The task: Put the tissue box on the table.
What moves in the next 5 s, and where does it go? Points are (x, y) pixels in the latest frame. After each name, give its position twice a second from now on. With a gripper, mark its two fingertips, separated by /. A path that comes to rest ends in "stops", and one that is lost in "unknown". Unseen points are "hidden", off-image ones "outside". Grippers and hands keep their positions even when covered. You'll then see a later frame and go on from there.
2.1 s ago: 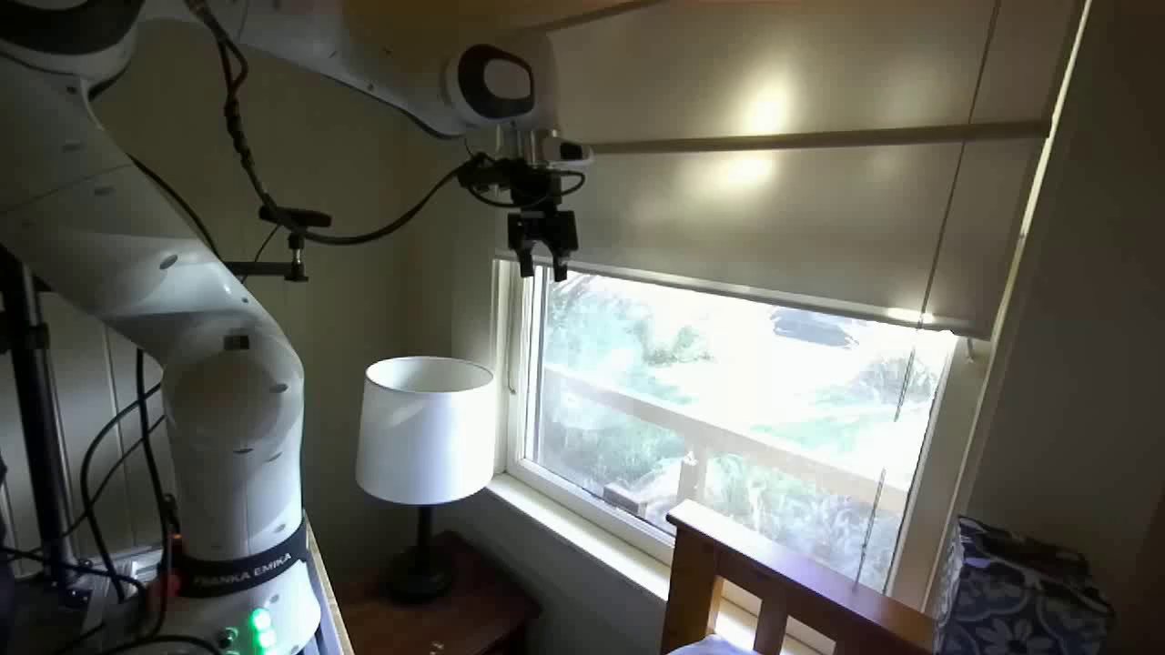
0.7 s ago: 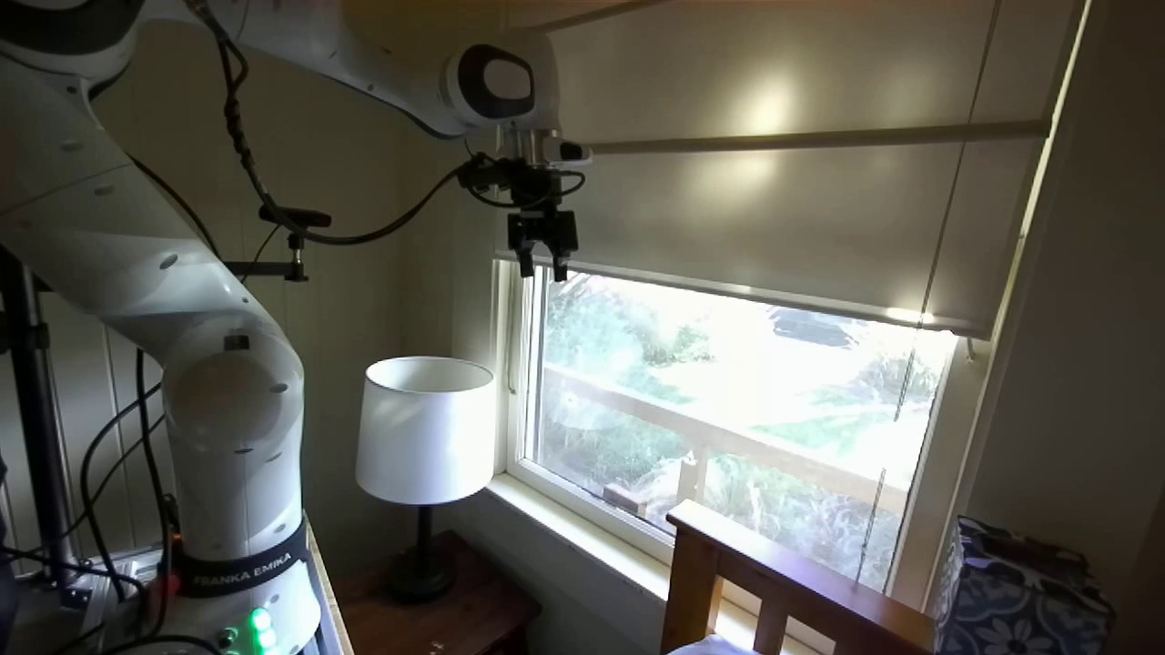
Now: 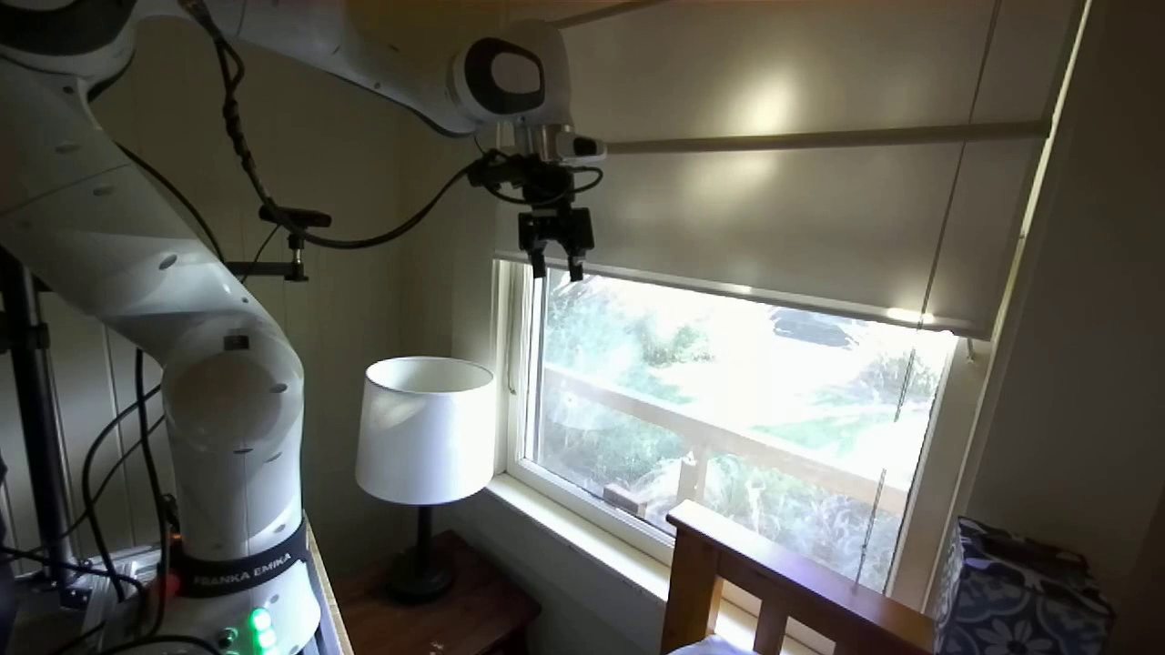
gripper: (577, 280)/(543, 277) (624, 298)/(576, 292) (675, 331)/(622, 326) (679, 332)/(627, 327) (818, 408)/(752, 399) (928, 443)/(835, 439) (950, 449)/(852, 445) (950, 489)/(858, 472) (1010, 534)/(900, 509) (1036, 520)/(927, 502) (997, 551)/(900, 526)

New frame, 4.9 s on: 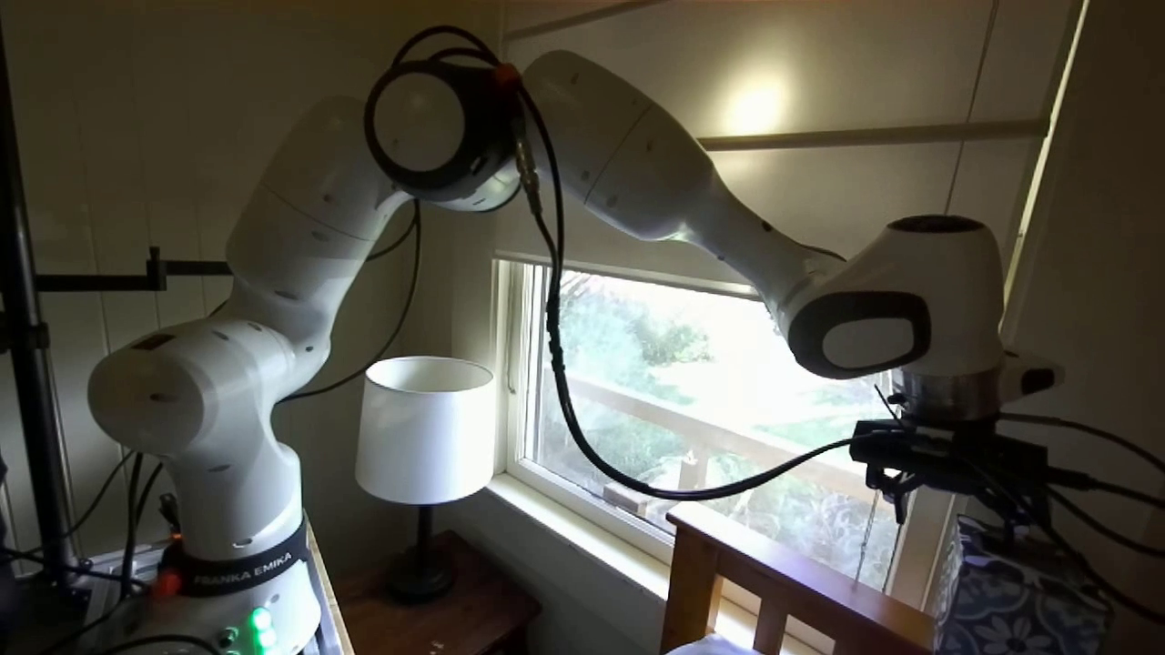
blue patterned tissue box: (1018, 606) (1018, 606) (1018, 606) (1004, 605) (993, 596) (915, 548) (773, 503) (666, 503) (624, 491) (598, 481) (575, 484)
gripper: (1005, 546)/(906, 522) (1001, 546)/(905, 524) (993, 557)/(915, 538) (964, 563)/(936, 556) (946, 557)/(940, 556) (889, 496)/(883, 494) (750, 452)/(746, 450) (645, 456)/(643, 454) (594, 440)/(591, 438) (594, 439)/(592, 438) (566, 445)/(563, 444)

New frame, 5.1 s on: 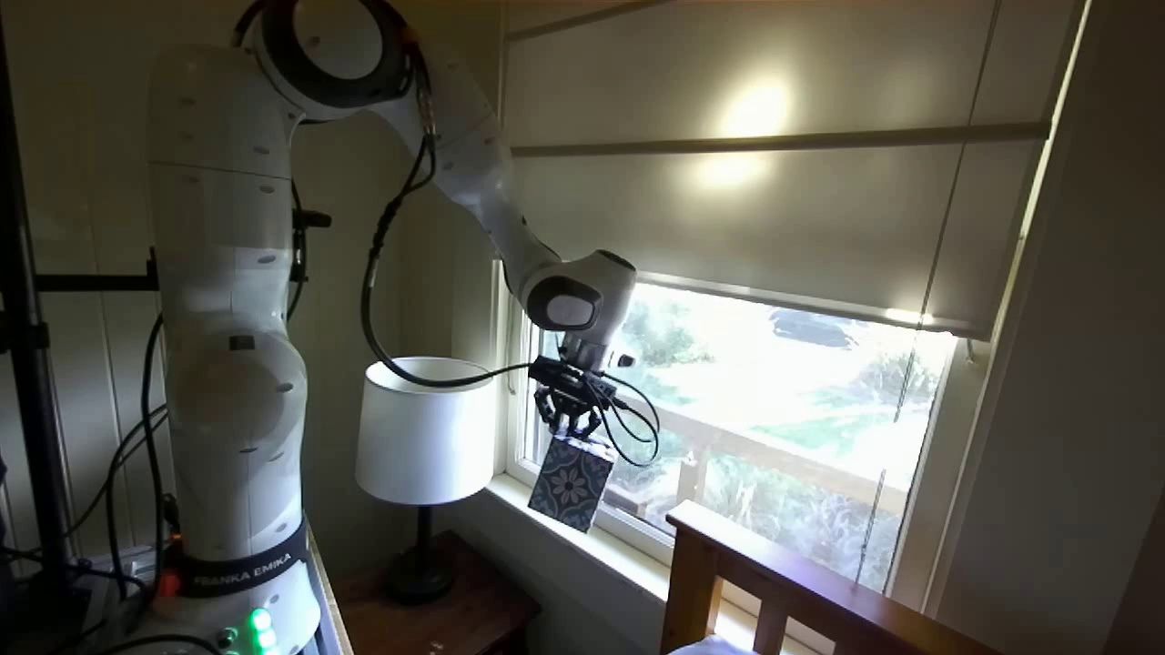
blue patterned tissue box: (572, 484) (539, 503) (525, 531) (523, 537) (519, 529) (508, 547) (500, 565) (497, 574) (493, 582) stops
gripper: (558, 446)/(556, 445) (524, 470)/(522, 468) (520, 499)/(518, 497) (521, 499)/(519, 497) (517, 487)/(516, 485) (514, 509)/(514, 507) (491, 533)/(490, 531) (475, 535)/(473, 532) (478, 539)/(475, 532) (487, 549)/(473, 522) (480, 583)/(464, 544)

